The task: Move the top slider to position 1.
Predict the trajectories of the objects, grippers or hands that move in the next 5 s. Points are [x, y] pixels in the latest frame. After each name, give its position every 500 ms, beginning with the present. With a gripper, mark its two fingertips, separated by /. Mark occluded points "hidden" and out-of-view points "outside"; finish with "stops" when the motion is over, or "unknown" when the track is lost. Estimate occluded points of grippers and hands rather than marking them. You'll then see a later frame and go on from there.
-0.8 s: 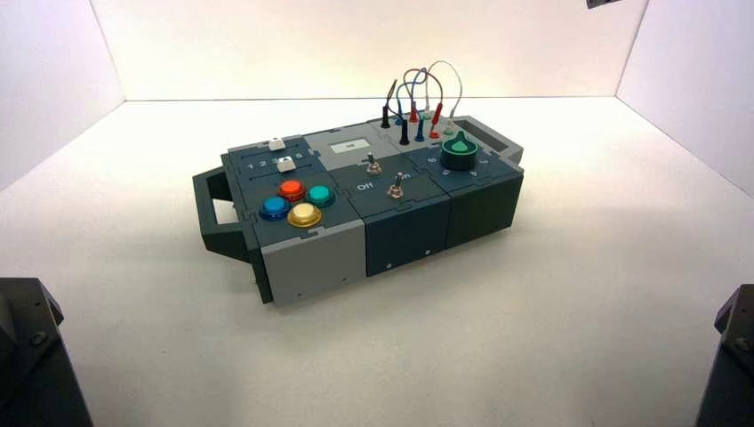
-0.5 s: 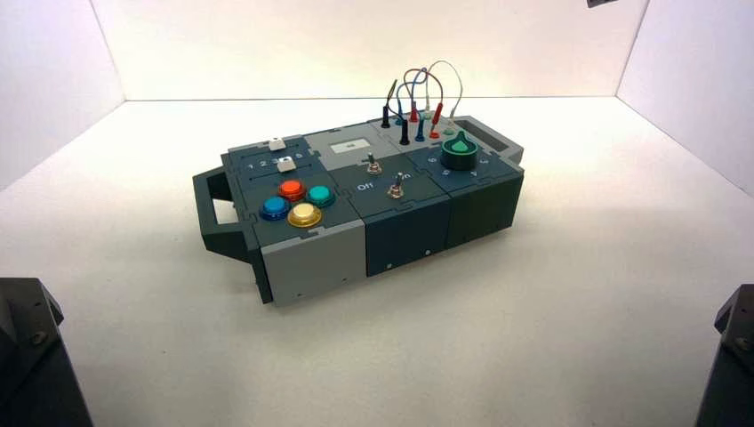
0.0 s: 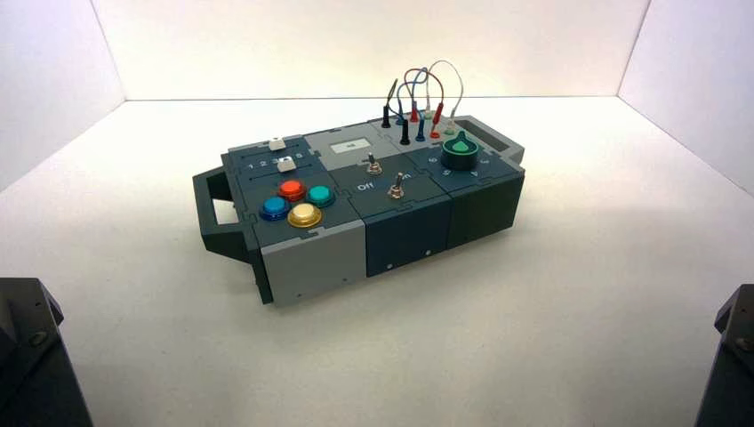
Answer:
white slider knob: [277, 144] [277, 144] [277, 144] [277, 144] [274, 145] [270, 146] [266, 146] [260, 147] [254, 148] [250, 149] [247, 150]
robot's left gripper: outside [238, 1]/[238, 1] [270, 74]/[270, 74] [299, 121]/[300, 121] [290, 130]/[290, 130] [284, 135]/[285, 135] [282, 141]/[282, 141] [272, 143]/[272, 143] [267, 143]/[267, 143] [254, 139]/[255, 139] [247, 147]/[247, 147]

